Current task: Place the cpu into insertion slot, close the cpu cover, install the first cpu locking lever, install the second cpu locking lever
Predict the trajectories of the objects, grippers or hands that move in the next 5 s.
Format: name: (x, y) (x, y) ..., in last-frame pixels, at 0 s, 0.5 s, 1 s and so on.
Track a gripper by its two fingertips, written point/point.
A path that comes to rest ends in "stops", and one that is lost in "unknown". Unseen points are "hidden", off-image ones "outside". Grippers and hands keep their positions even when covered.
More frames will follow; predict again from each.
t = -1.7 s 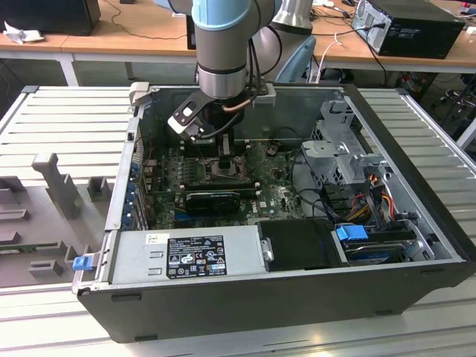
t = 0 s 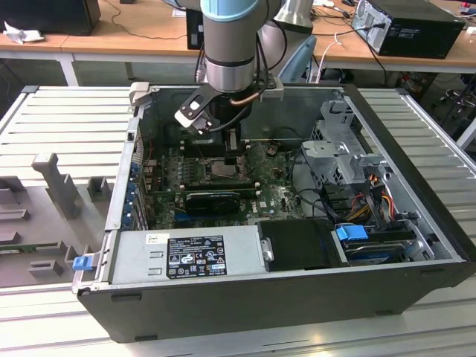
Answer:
gripper: (231, 165)/(231, 165) (231, 161)/(231, 161) (231, 158)/(231, 158) (235, 158)/(235, 158) (235, 154)/(235, 153) (238, 151)/(238, 151) (245, 150)/(245, 149) (259, 149)/(259, 149) (271, 150)/(270, 150) (273, 154)/(273, 153) (270, 154)/(270, 154)

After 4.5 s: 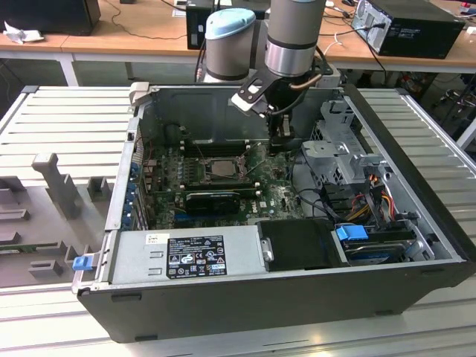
gripper: (273, 154)/(273, 153) (270, 154)/(270, 154) (268, 154)/(268, 154) (266, 154)/(266, 154) (266, 154)/(266, 154) stops

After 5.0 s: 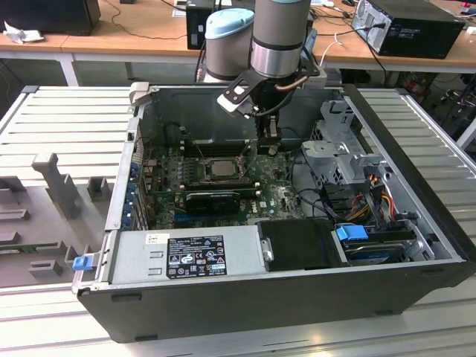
metal cpu cover: (248, 155) (247, 155) (247, 155) (246, 155) (246, 155) (245, 155) (245, 155) (245, 155) (244, 155) (241, 156) (237, 159)

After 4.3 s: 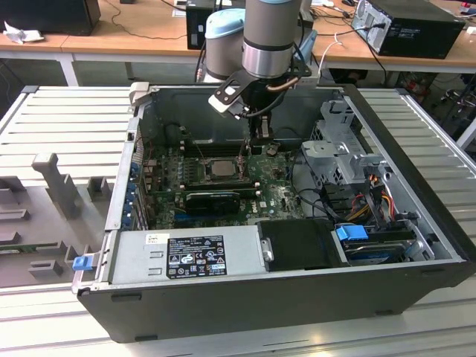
metal cpu cover: (243, 155) (238, 158) (234, 161) (229, 164) (225, 166) stops
gripper: (255, 155)/(255, 154) (254, 155)/(254, 154) (253, 155)/(253, 154) (250, 155)/(250, 155) (243, 156)/(243, 156) (238, 160)/(238, 160) (231, 162)/(231, 162) (225, 162)/(225, 162) (220, 162)/(220, 162) stops

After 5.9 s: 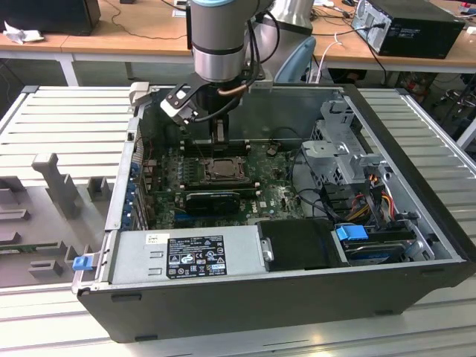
gripper: (218, 158)/(218, 158) (219, 152)/(219, 152) (219, 145)/(219, 145) stops

